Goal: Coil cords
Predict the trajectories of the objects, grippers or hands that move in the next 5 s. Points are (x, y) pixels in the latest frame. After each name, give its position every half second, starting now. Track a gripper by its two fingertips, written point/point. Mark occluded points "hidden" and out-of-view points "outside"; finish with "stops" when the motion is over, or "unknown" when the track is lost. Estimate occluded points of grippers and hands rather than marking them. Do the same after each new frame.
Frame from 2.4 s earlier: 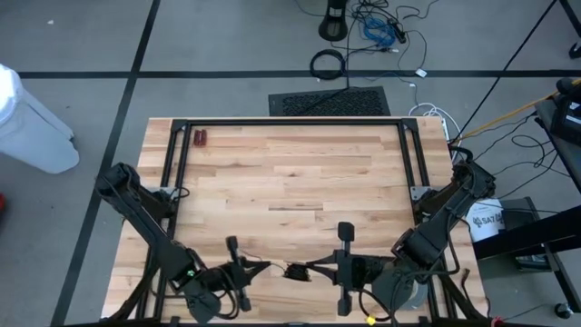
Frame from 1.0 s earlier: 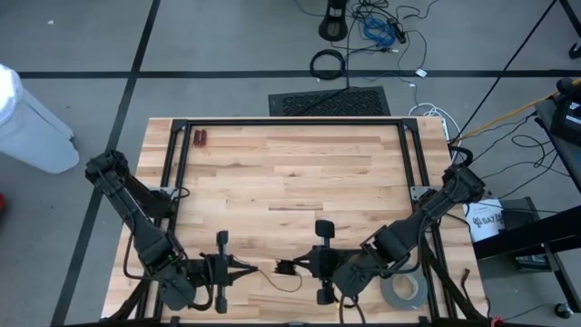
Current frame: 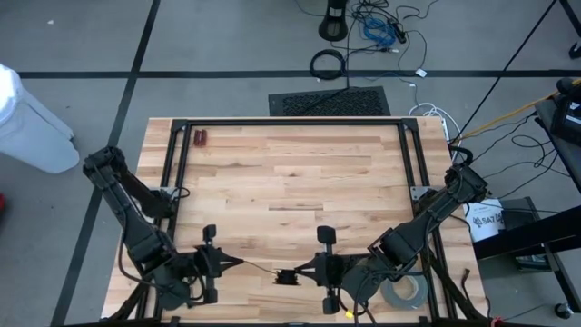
black spool of thin cord: (287, 277) (280, 260) (273, 243) (271, 237) (271, 234) (271, 230) (273, 238) (275, 248) (276, 256) (276, 260) (277, 262)
robot's left gripper: (243, 260)/(243, 260) (247, 260)/(247, 260) (262, 243)/(262, 243) (273, 240)/(273, 241) (281, 239)/(281, 240) (284, 249)/(285, 256) (279, 275)/(279, 283) (271, 301)/(271, 309) (235, 305)/(235, 314) (261, 306)/(260, 316) (270, 314)/(268, 324)
robot's right gripper: (295, 270)/(295, 270) (289, 263)/(289, 263) (281, 237)/(281, 237) (282, 228)/(282, 228) (283, 225)/(283, 225) (282, 226)/(282, 226) (285, 231)/(285, 231) (286, 240)/(286, 240) (288, 252)/(288, 252) stops

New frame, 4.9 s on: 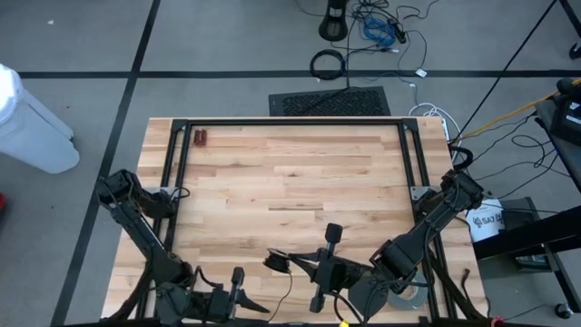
black spool of thin cord: (277, 262) (277, 262) (277, 262) (277, 262) (277, 262) (280, 269) (283, 276) (283, 281) stops
robot's left gripper: (269, 313)/(267, 323) (276, 314)/(274, 323) (277, 315)/(275, 324) (281, 309)/(280, 317) (283, 306)/(283, 307) (294, 290)/(294, 290) (292, 279)/(292, 279) (284, 283)/(285, 283) (281, 285)/(281, 286) (277, 284)/(277, 285) (270, 288)/(270, 298)
robot's right gripper: (289, 255)/(289, 255) (289, 255)/(289, 255) (289, 255)/(289, 255) (289, 255)/(289, 255) (289, 255)/(289, 255) (288, 256)/(288, 256) (292, 268)/(292, 268) (294, 273)/(294, 273) (296, 282)/(296, 282) (296, 277)/(296, 277) (296, 276)/(296, 276)

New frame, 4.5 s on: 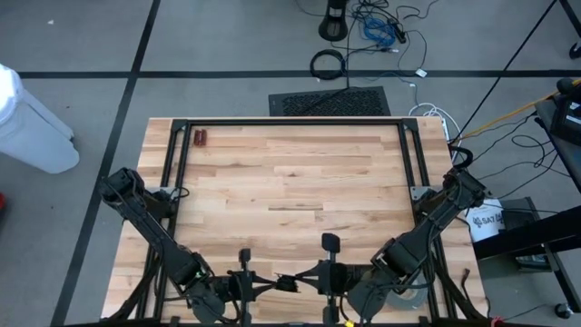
black spool of thin cord: (287, 283) (286, 283) (286, 280) (284, 279) (283, 278) (283, 279) (282, 278) (279, 273) stops
robot's left gripper: (277, 284)/(277, 285) (270, 288)/(270, 298) (261, 276)/(261, 287) (262, 284)/(262, 294) (268, 280)/(268, 295) (270, 274)/(271, 290) (271, 274)/(271, 290) (272, 269)/(273, 281) (272, 275)/(272, 276) (272, 275)/(272, 276) (268, 280)/(268, 280)
robot's right gripper: (296, 277)/(296, 277) (296, 276)/(296, 276) (296, 272)/(296, 272) (294, 271)/(294, 271) (294, 271)/(294, 271) (293, 271)/(293, 271) (293, 271)/(293, 271) (289, 267)/(289, 267) (289, 266)/(289, 266) (290, 269)/(290, 266) (300, 271)/(300, 265)

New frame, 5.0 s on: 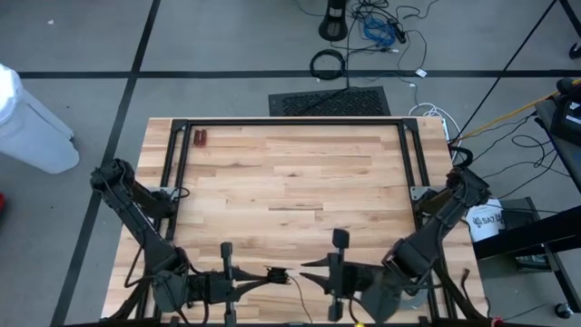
robot's left gripper: (268, 280)/(268, 280) (268, 285)/(268, 285) (262, 277)/(262, 278) (261, 278)/(261, 279) (261, 278)/(261, 279) (261, 279)/(261, 280) (264, 278)/(264, 279) (265, 278)/(265, 279) (265, 278)/(265, 279) (265, 272)/(265, 281) (260, 269)/(260, 282)
robot's right gripper: (300, 271)/(300, 265) (303, 276)/(303, 270) (300, 270)/(300, 264) (289, 267)/(290, 258) (282, 271)/(284, 260) (281, 275)/(282, 264) (279, 275)/(280, 265) (280, 271)/(280, 270) (279, 270)/(279, 270) (279, 270)/(279, 270) (281, 266)/(281, 266)

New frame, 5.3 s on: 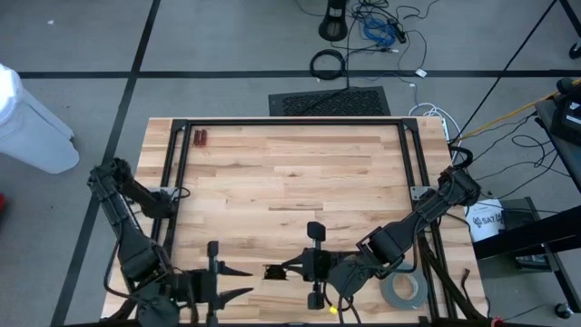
black spool of thin cord: (275, 272) (281, 264) (288, 269) (292, 271) (292, 271) (295, 273) (296, 268) (293, 265) (292, 258) stops
robot's left gripper: (253, 275)/(253, 288) (247, 271)/(250, 284) (259, 276)/(264, 287) (278, 278)/(281, 290) (287, 273)/(290, 285) (289, 276)/(291, 287) (292, 273)/(292, 273) (290, 270)/(290, 271) (283, 264)/(283, 264) (289, 260)/(289, 260) (289, 260)/(289, 260)
robot's right gripper: (282, 264)/(282, 264) (290, 257)/(290, 257) (299, 261)/(299, 261) (300, 261)/(300, 261) (300, 262)/(300, 262) (302, 266)/(302, 266) (303, 263)/(303, 263) (303, 266)/(303, 261) (312, 264)/(312, 254) (303, 249)/(304, 240) (300, 248)/(300, 239)

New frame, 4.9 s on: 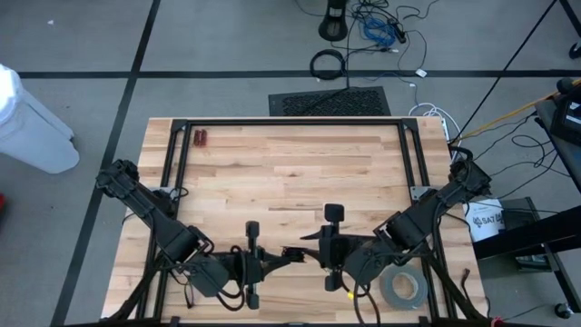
black spool of thin cord: (292, 254) (291, 254) (292, 248) (297, 237) (302, 237) (304, 246) (305, 255) stops
robot's left gripper: (289, 260)/(289, 260) (289, 260)/(289, 260) (285, 254)/(286, 263) (264, 266)/(265, 276) (310, 285)/(311, 296) (337, 273)/(337, 284) (339, 285)/(336, 296) (339, 284)/(337, 294) (338, 272)/(337, 283) (337, 272)/(335, 283) (337, 272)/(337, 277)
robot's right gripper: (300, 247)/(300, 238) (298, 246)/(298, 245) (298, 243)/(298, 243) (307, 226)/(307, 226) (318, 234)/(318, 234) (326, 248)/(326, 248) (316, 247)/(316, 247) stops

